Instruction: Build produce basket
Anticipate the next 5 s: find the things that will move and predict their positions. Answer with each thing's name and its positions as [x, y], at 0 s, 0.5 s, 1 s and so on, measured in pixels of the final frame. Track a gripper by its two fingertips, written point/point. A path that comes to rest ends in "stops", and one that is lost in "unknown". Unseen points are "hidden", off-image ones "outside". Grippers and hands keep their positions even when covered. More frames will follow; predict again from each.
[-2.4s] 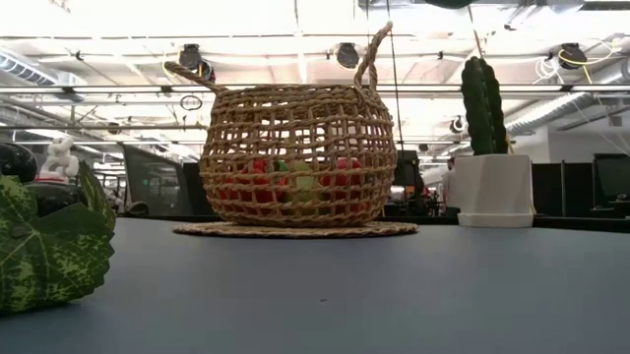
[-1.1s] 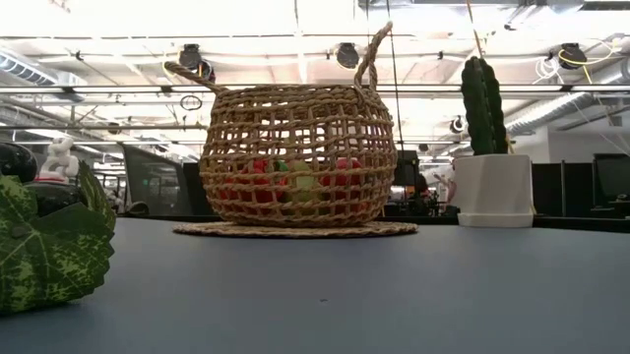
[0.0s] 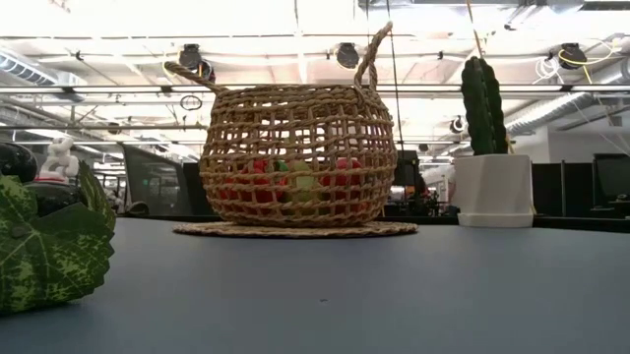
robot's right gripper: outside outside outside outside outside outside outside outside outside [273, 38]/[289, 47] [299, 108]/[308, 107]

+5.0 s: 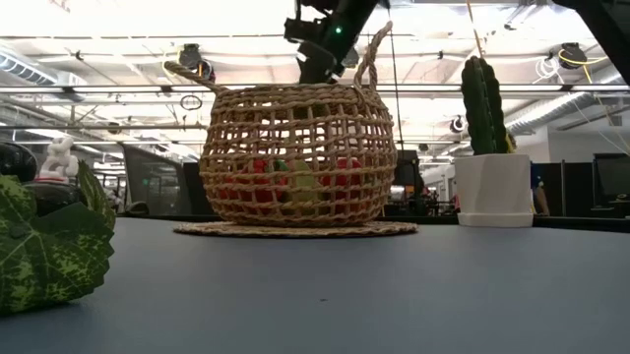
small dark green vegetable: [305, 112] [313, 129] [321, 145] [325, 154] [327, 160] stops
robot's right gripper: [299, 108]/[308, 107] [322, 141]/[318, 133] [332, 163]/[324, 151] [330, 166]/[321, 152] [327, 138]/[320, 122] [337, 47]/[337, 44] outside outside outside outside outside

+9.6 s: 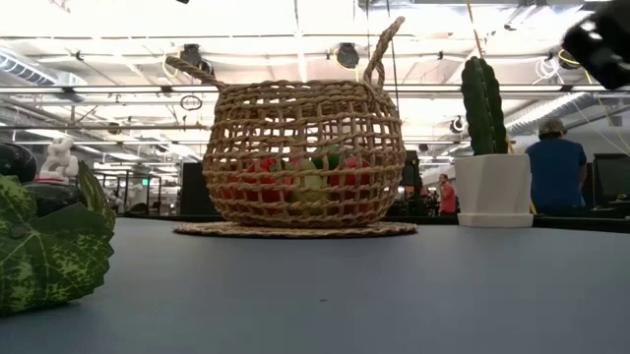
green avocado: hidden [560, 11] [503, 11] [484, 16] [474, 20] [465, 24] [457, 25] [454, 18] stops
robot's left gripper: outside outside outside outside outside outside outside/[463, 0] outside/[458, 13] outside/[457, 11] outside/[456, 14] outside/[457, 9]
robot's right gripper: outside outside/[528, 29] outside/[473, 47] outside/[469, 51] outside/[468, 51] outside/[450, 72] outside/[428, 72] outside/[424, 57] outside/[419, 50] outside/[409, 57] outside/[410, 47]

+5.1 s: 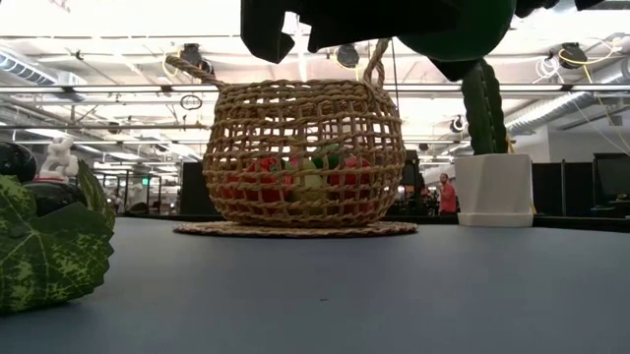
green avocado: [454, 14] hidden hidden hidden hidden hidden hidden [294, 18] [297, 61] [303, 107] [312, 110]
robot's left gripper: outside/[457, 9] outside outside outside outside outside outside outside [296, 70]/[313, 71] [296, 106]/[312, 110] [310, 111]/[321, 104]
robot's right gripper: outside/[407, 40] outside/[419, 10] outside outside outside outside outside outside outside outside outside

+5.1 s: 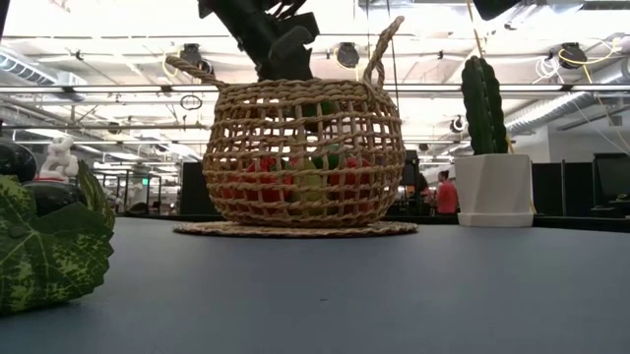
green avocado: [314, 110] [307, 174] stops
dark grapes with leaves: [45, 228] [45, 228] [45, 228] [45, 228] [45, 228] [45, 228] [45, 228] [45, 228] [43, 229] [35, 232] [26, 238]
robot's left gripper: [310, 111]/[321, 104] [311, 100]/[323, 87] [285, 17]/outside outside outside outside outside [174, 45]/[151, 23] [179, 41]/[155, 19] [186, 42]/[165, 19] [188, 40]/[166, 16]
robot's right gripper: outside outside outside outside outside outside/[263, 20] outside/[149, 86] [54, 25]/[100, 150] [68, 151]/[101, 209] [37, 187]/[83, 225] [29, 206]/[75, 249]

